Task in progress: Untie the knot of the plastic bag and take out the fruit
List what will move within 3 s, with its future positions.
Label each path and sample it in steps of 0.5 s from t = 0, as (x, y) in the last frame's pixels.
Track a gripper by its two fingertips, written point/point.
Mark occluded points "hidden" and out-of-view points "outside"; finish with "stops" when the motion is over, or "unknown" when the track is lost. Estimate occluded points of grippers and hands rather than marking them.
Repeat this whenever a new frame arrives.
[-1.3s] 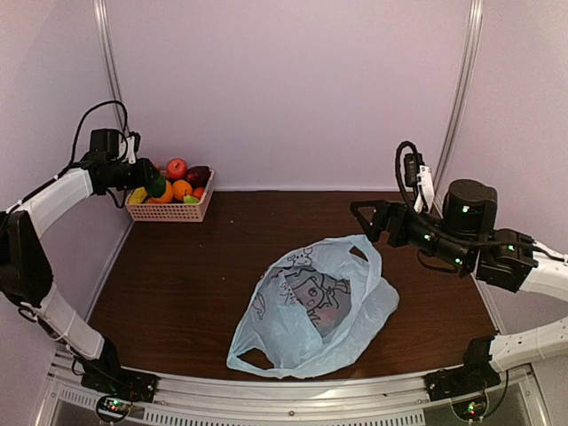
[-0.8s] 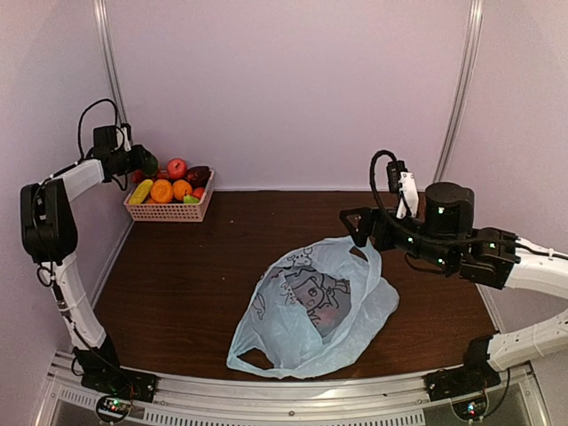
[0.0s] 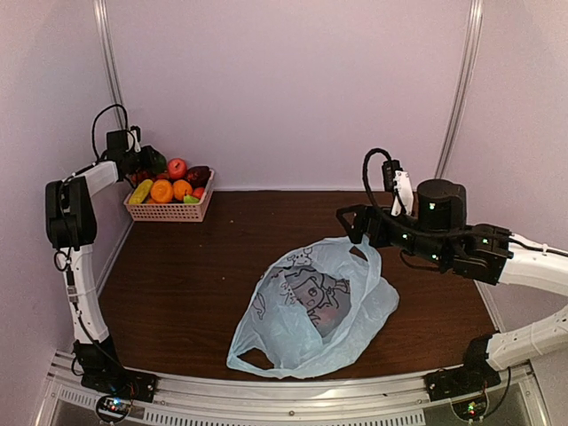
dark green round fruit: (156, 163) (162, 170) (169, 174) stops
robot's left gripper: (151, 159)/(160, 156) (150, 163)/(163, 158) (148, 163)/(165, 156) (141, 163)/(161, 155) (120, 170)/(145, 162) (86, 183)/(114, 174) (73, 196)/(104, 189)
robot's right gripper: (338, 212)/(370, 213) (338, 212)/(370, 213) (338, 211)/(370, 213) (343, 211)/(375, 213) (390, 208)/(422, 213) (440, 196)/(471, 204) (457, 204)/(489, 211)

